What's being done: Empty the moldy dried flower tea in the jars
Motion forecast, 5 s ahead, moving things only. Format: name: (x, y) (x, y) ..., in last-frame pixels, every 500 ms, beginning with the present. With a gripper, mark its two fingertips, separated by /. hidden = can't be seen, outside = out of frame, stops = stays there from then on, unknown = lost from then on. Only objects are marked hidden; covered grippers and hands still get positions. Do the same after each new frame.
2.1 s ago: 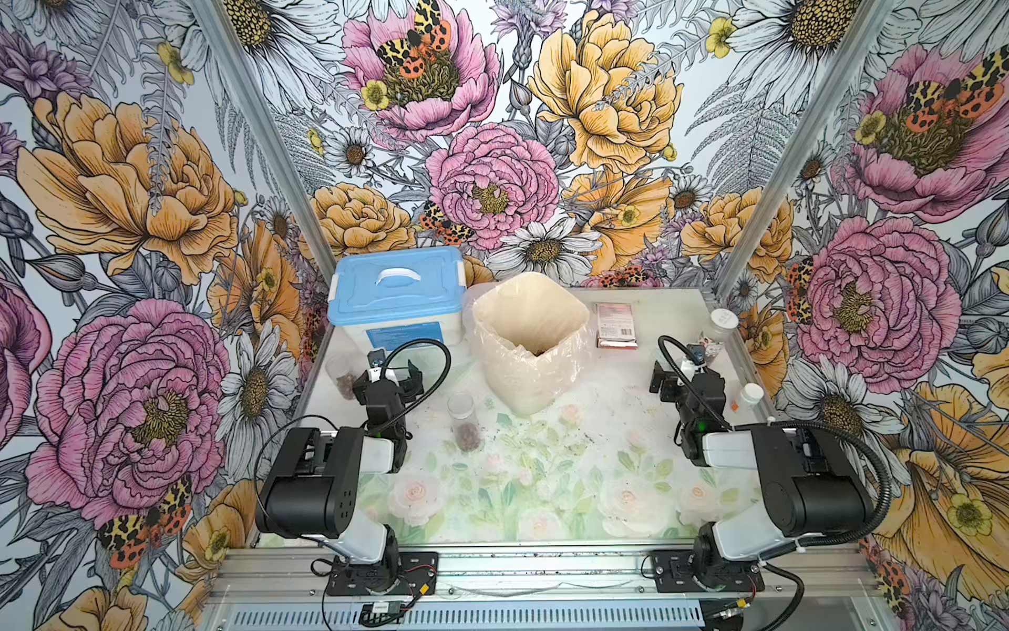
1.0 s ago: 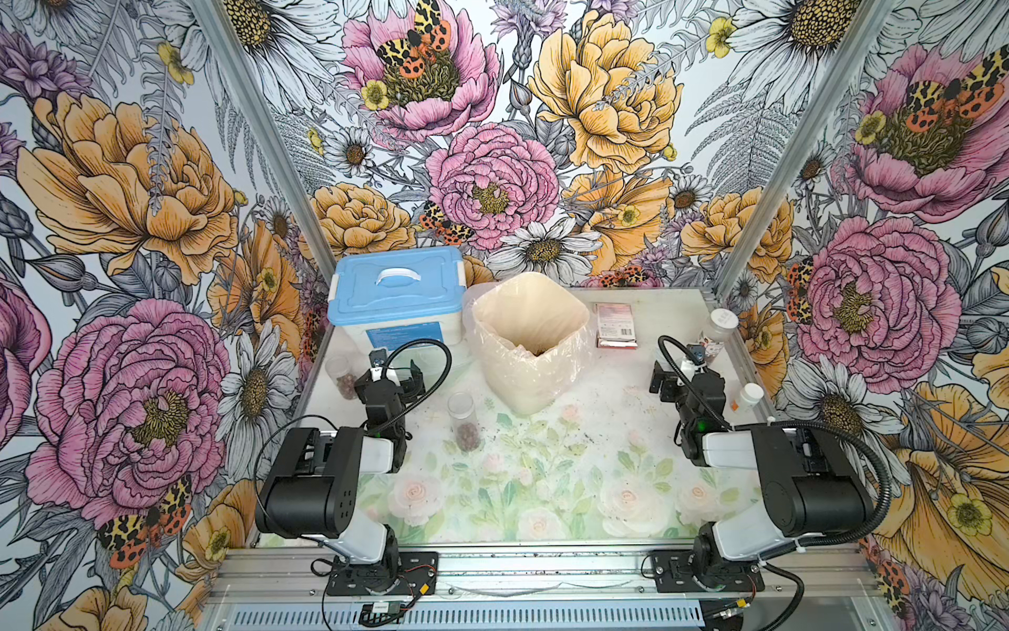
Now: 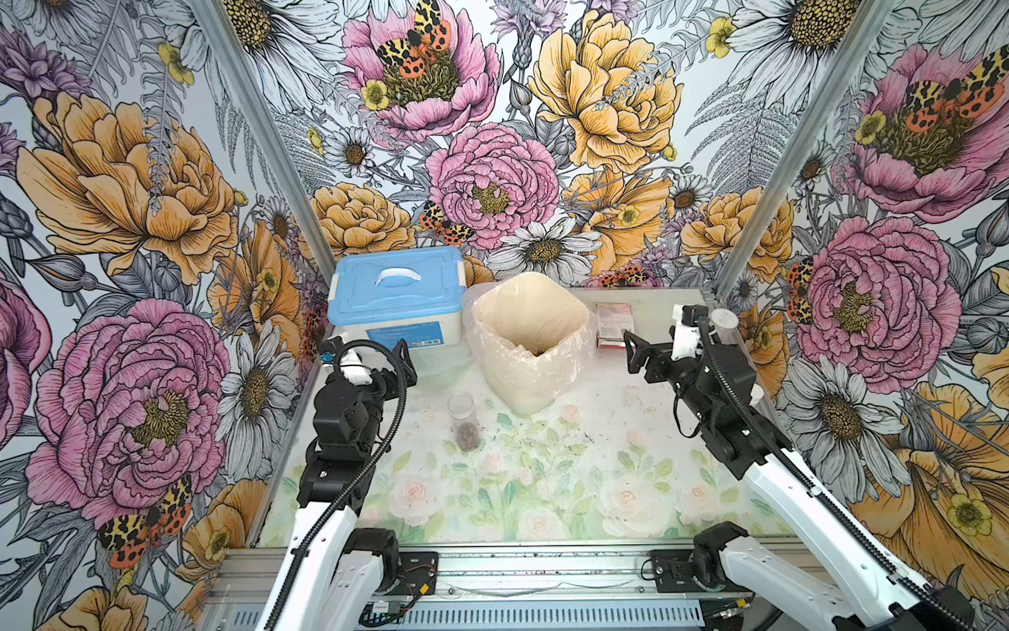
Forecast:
beige bin with plastic liner: (531, 339) (531, 339) (531, 338) (532, 324) (534, 315) stops
clear jar of dried flower tea: (464, 421) (464, 421) (464, 421) (464, 421) (464, 421) (464, 421) (464, 421) (464, 421) (464, 421) (466, 420) (481, 411)
robot's left gripper: (360, 355)/(403, 342) (384, 365)/(423, 356) (391, 372)/(428, 361) (393, 376)/(429, 364) (398, 384)/(430, 368) (397, 387)/(428, 369) (394, 391)/(426, 373) (385, 399)/(418, 377) (382, 399)/(415, 377) (382, 399)/(415, 376) (386, 388)/(420, 369)
robot's right gripper: (626, 334)/(669, 330) (569, 356)/(607, 339) (529, 408)/(564, 388) (534, 373)/(572, 372) (548, 349)/(584, 353) (548, 364)/(585, 355) (463, 400)/(499, 369) (446, 421)/(479, 387) (445, 424)/(473, 397) (452, 414)/(473, 396) (459, 405)/(477, 390)

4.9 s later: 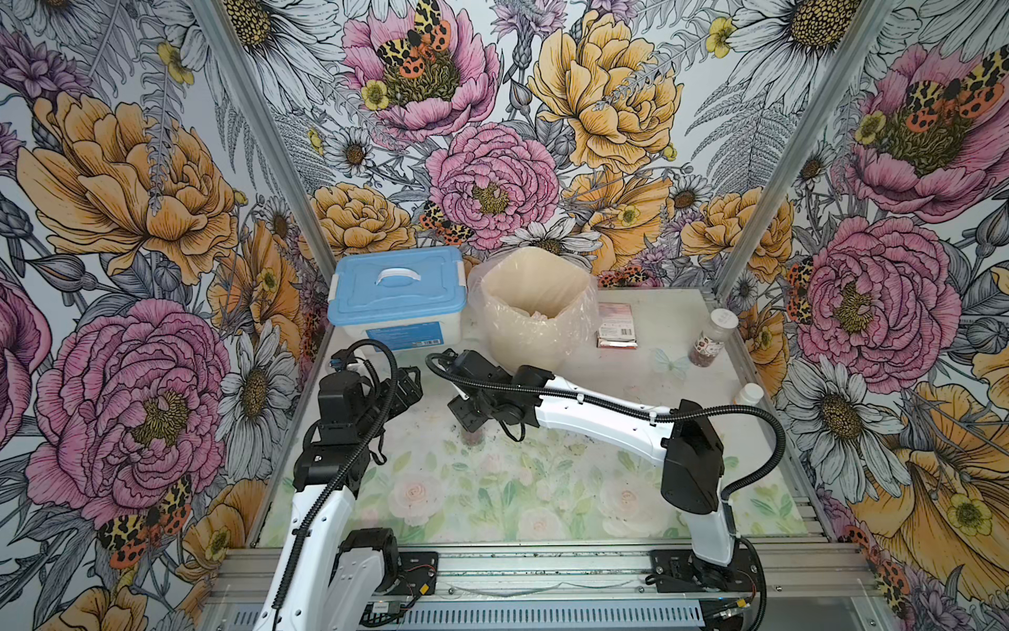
clear jar of dried flower tea: (470, 416) (528, 390) (555, 395) (553, 401) (553, 402) (551, 401) (549, 400) (546, 398) (544, 399) stops
robot's left gripper: (383, 391)/(417, 371) (423, 365)/(456, 361) (508, 372)/(540, 403) (536, 381)/(563, 419) (543, 382)/(568, 420) (548, 389)/(565, 414) (544, 387)/(559, 407) (530, 386)/(545, 407) (525, 387)/(539, 408) (526, 389)/(539, 410) (534, 408)/(544, 431)
robot's right gripper: (456, 409)/(474, 394) (520, 373)/(540, 362) (562, 375)/(580, 370) (561, 377)/(579, 373) (558, 381)/(575, 378) (557, 380)/(575, 378) (552, 379)/(577, 375) (559, 370)/(587, 368) (559, 379)/(579, 379) (560, 382)/(575, 381) (565, 401)/(577, 392)

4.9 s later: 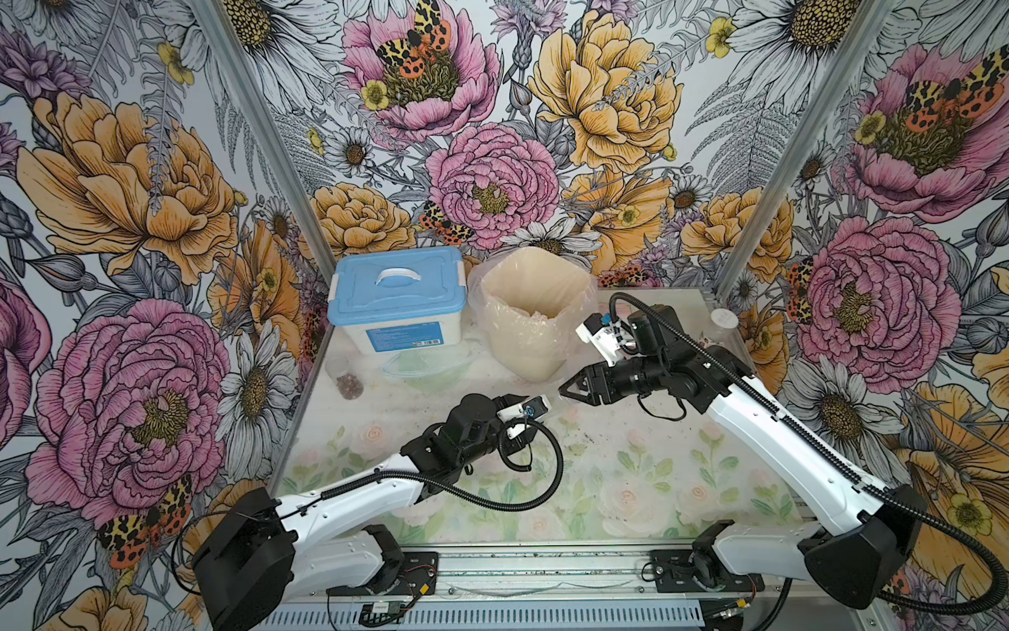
robot's left gripper: (530, 399)/(541, 422) (539, 420)/(546, 445) (539, 417)/(546, 440) (530, 396)/(541, 419) (525, 393)/(536, 415) (525, 395)/(536, 418) (539, 413)/(547, 437) (541, 419)/(547, 443) (535, 403)/(545, 427) (524, 390)/(535, 412) (520, 387)/(532, 408)
robot's right gripper: (561, 391)/(574, 386) (571, 415)/(578, 397) (572, 423)/(581, 392) (570, 389)/(588, 373) (560, 386)/(580, 385) (557, 393)/(570, 391) (569, 414)/(577, 400) (569, 418)/(574, 398) (571, 413)/(584, 377) (568, 367)/(592, 368) (559, 380)/(579, 384)

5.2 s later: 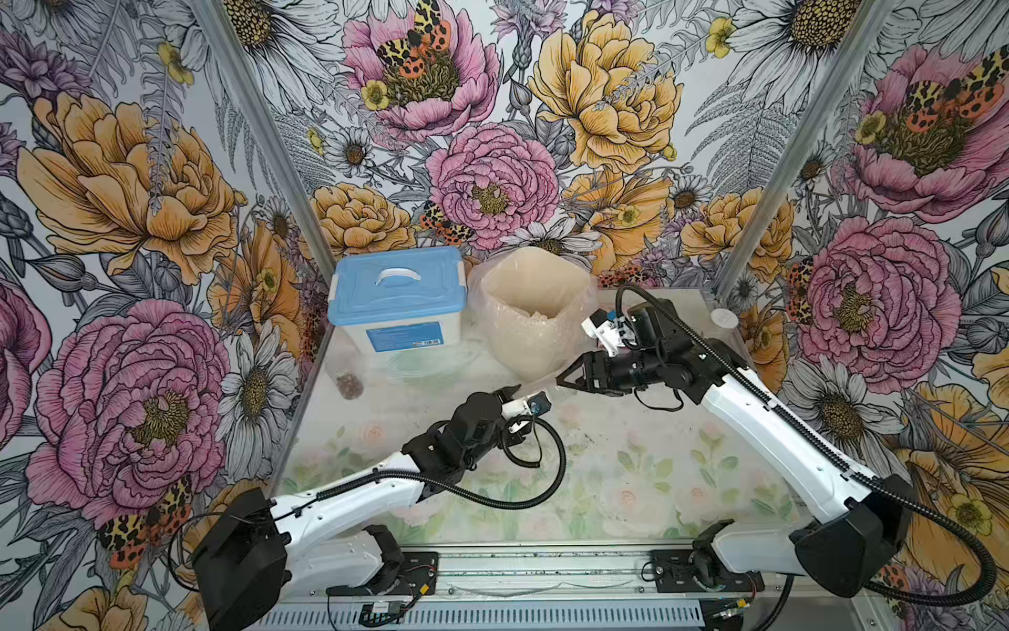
clear jar lid: (569, 380) (569, 387) (574, 397) (583, 402) (583, 399) (579, 391) (575, 386) (571, 382) (568, 382) (572, 389) (578, 396)
robot's left gripper: (520, 387)/(532, 408) (520, 388)/(532, 410) (532, 412)/(541, 436) (542, 420)/(548, 444) (543, 417)/(549, 441) (536, 406)/(545, 429) (520, 387)/(532, 409) (519, 388)/(531, 409) (519, 389)/(530, 410) (525, 395)/(536, 418) (543, 413)/(550, 438)
robot's right gripper: (559, 381)/(576, 384) (557, 382)/(571, 384) (566, 406)/(575, 397) (575, 417)/(579, 397) (573, 425)/(580, 390) (582, 398)/(598, 370) (571, 371)/(591, 376) (560, 378)/(579, 384) (557, 385)/(570, 388) (559, 390)/(570, 385) (572, 408)/(579, 389)

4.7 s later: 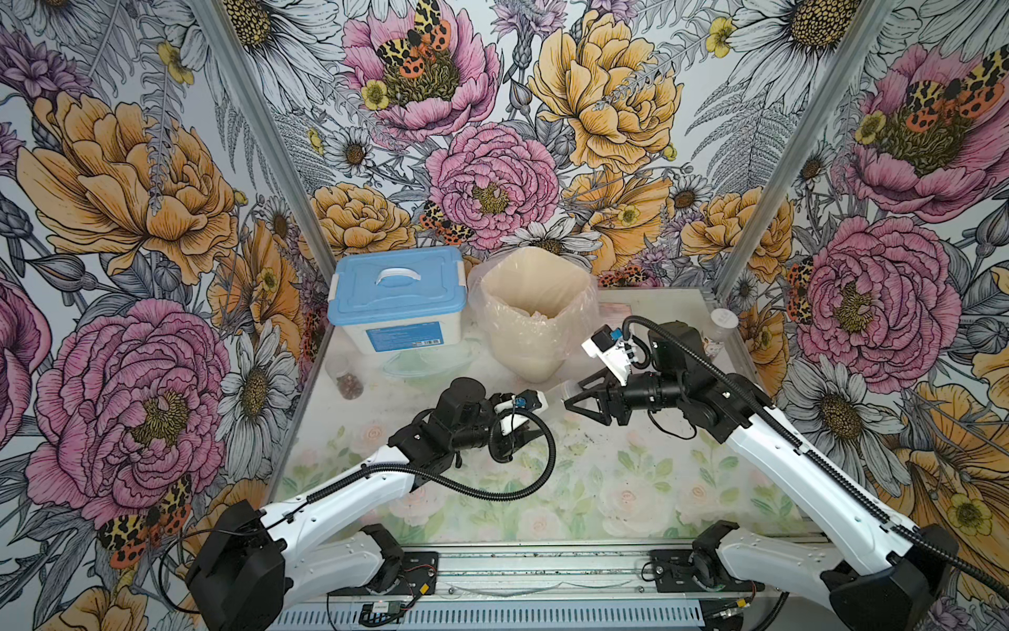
robot's left gripper: (535, 406)/(545, 430) (543, 415)/(550, 439) (540, 406)/(548, 430) (529, 395)/(540, 418) (522, 390)/(535, 412) (522, 391)/(534, 413) (522, 394)/(534, 416) (540, 419)/(547, 443) stops
robot's right gripper: (567, 402)/(576, 389) (572, 409)/(578, 390) (572, 409)/(587, 379) (568, 355)/(591, 357) (556, 369)/(577, 373) (552, 377)/(568, 379) (553, 382)/(566, 381) (566, 403)/(573, 388) (568, 405)/(574, 387) stops

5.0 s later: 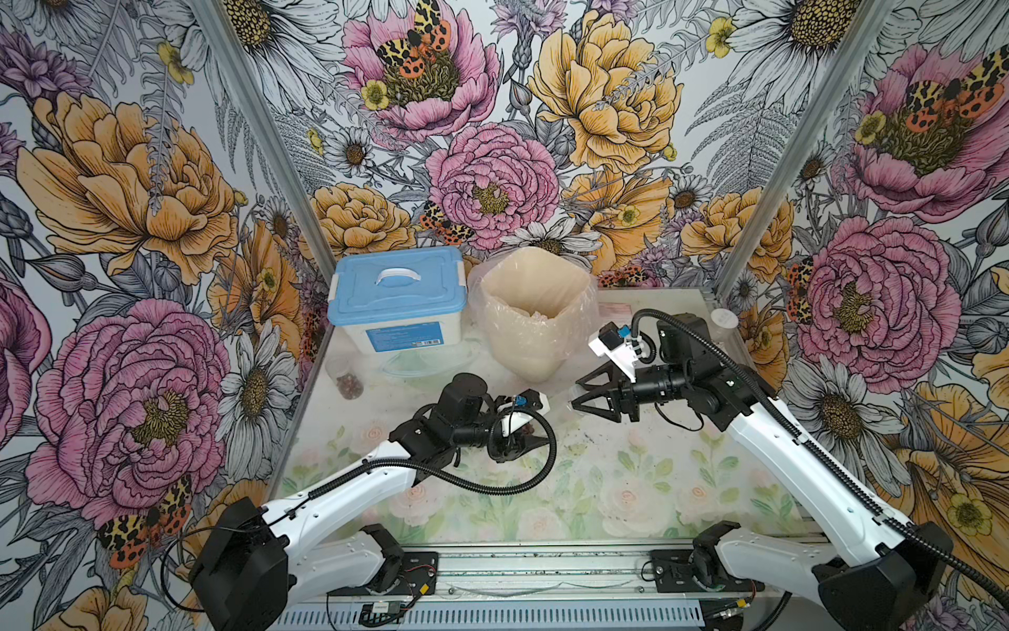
clear jar of dried flower tea: (545, 407) (545, 403) (542, 397) (528, 380) (518, 363) (509, 346) (506, 335) (513, 333) (520, 331) (522, 330) (552, 310)
clear jar lid: (583, 394) (590, 386) (598, 380) (602, 386) (588, 406) (573, 426) (564, 439) stops
robot's left gripper: (542, 416)/(549, 440) (539, 412)/(546, 436) (531, 400)/(542, 423) (515, 380)/(530, 401) (510, 369)/(527, 388) (502, 355)/(520, 373) (521, 332)/(534, 349) (528, 328)/(540, 344) (533, 334)/(546, 351) (528, 333)/(546, 355) (510, 332)/(540, 360)
robot's right gripper: (575, 402)/(579, 386) (585, 389)/(590, 378) (587, 385)/(598, 374) (599, 383)/(618, 378) (591, 374)/(613, 366) (579, 375)/(602, 364) (552, 361)/(570, 339) (520, 345)/(539, 322) (499, 342)/(515, 323) (501, 337)/(513, 322) (527, 324)/(545, 312)

